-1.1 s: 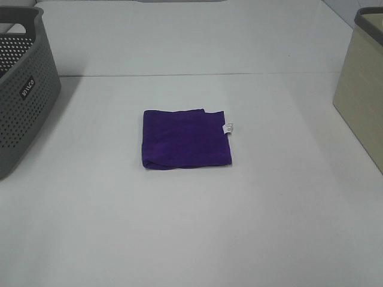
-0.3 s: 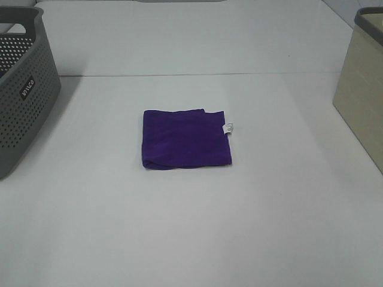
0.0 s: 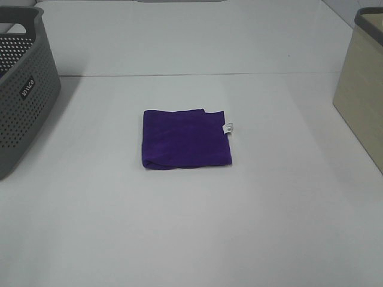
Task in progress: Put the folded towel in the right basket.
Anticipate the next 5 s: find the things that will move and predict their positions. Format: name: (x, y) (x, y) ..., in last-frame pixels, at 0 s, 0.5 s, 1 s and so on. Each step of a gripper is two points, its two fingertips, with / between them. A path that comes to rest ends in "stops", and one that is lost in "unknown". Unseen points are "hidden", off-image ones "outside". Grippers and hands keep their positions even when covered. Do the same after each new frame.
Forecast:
black robot gripper: outside outside outside outside outside outside outside outside (227, 104)/(268, 125) (214, 109)/(250, 125) (206, 126)/(240, 138)

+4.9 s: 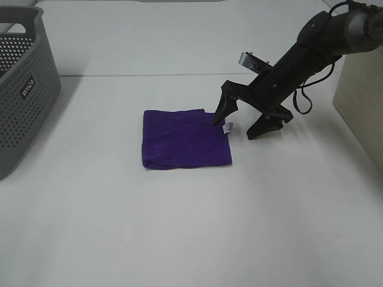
folded purple towel: (186, 139) (172, 140) (153, 141) (184, 102) hidden hidden hidden hidden hidden hidden hidden
black robot gripper: (215, 124)/(250, 138) (182, 129)/(213, 139) (171, 143)/(181, 141) (182, 92)/(192, 90) outside outside outside outside outside outside outside

